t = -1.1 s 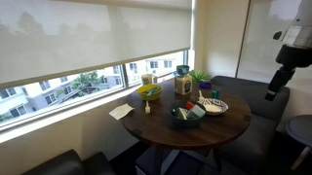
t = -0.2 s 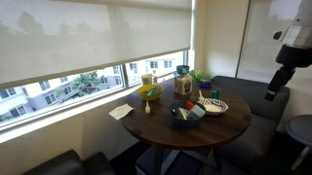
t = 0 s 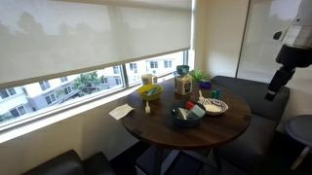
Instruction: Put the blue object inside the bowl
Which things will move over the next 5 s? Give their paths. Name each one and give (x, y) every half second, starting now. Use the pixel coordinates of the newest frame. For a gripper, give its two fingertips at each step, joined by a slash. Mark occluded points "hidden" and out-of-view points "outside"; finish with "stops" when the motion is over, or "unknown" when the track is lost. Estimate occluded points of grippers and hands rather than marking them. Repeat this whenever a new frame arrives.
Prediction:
gripper: (276, 91)/(268, 99) (276, 91)/(268, 99) (276, 91)/(268, 99) (275, 90)/(266, 96) (267, 79)/(257, 81) (265, 81)/(258, 82) (252, 80)/(250, 81) (243, 79)/(243, 82) (241, 79)/(240, 82) (236, 81)/(239, 87) (227, 77)/(232, 84)

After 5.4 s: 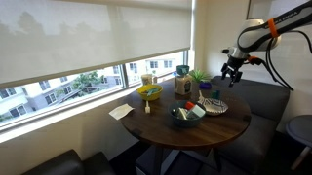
blue block: (218, 94) (218, 94) (218, 94) (218, 94) (218, 94) (218, 94) (221, 89) (219, 75) (196, 72) (187, 80) (186, 95)
gripper: (223, 80)/(230, 87) (215, 86)/(224, 93) (219, 89)/(228, 95) (219, 89)/(229, 95) (217, 88)/(226, 94) (214, 90)/(218, 94) (222, 89)/(226, 91) (220, 69)/(224, 72) (191, 69)/(196, 73) (185, 76)/(190, 80) (184, 91)/(190, 94)

